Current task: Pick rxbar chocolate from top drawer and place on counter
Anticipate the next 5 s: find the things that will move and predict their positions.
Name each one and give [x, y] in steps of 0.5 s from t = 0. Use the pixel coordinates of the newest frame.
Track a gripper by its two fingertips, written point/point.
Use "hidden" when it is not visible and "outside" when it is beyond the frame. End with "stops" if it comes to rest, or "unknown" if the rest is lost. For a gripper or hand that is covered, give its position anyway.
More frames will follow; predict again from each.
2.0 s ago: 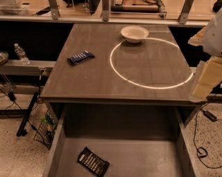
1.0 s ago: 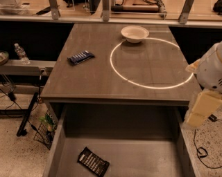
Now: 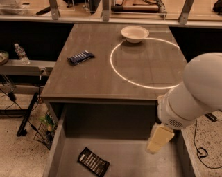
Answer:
black rxbar chocolate bar: [93, 162] [93, 162] [93, 162] [93, 162] [93, 162] [93, 162] [93, 162] [93, 162] [93, 162] [94, 160] [96, 157]
robot gripper with yellow fingers: [150, 151]/[159, 99] [144, 155]/[154, 106] [139, 159]/[150, 112] [129, 163]/[142, 120] [112, 168]/[126, 129] [101, 167]/[115, 133] [93, 168]/[105, 138] [88, 168]/[100, 140] [84, 169]/[96, 143] [87, 167]/[96, 150] [88, 163]/[97, 151]

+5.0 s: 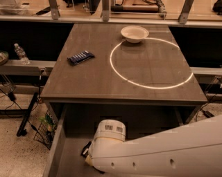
black rxbar chocolate bar: [96, 157] [104, 144] [109, 128] [113, 125] [116, 124] [117, 128] [121, 140] [137, 147] [145, 145] [150, 137] [155, 129]
robot gripper with yellow fingers: [88, 163]/[97, 151] [97, 149]/[106, 138] [101, 133]/[110, 121] [106, 128]/[114, 118] [109, 128]/[117, 117] [110, 132]/[118, 121] [116, 145]/[122, 133] [133, 153]/[136, 139] [142, 151]/[144, 136] [146, 144]/[148, 128] [151, 137]/[153, 120]

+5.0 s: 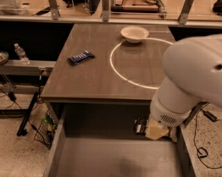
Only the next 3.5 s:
black rxbar chocolate bar: [155, 129] [151, 107] [147, 85] [144, 70] [144, 71] [143, 75] [143, 79] [143, 79]
robot gripper with yellow fingers: [151, 137]/[153, 120] [147, 114]/[149, 98] [143, 91]/[145, 76] [140, 76]/[143, 61] [140, 76]/[143, 62] [140, 81]/[142, 65] [140, 87]/[141, 66] [152, 95]/[152, 52]

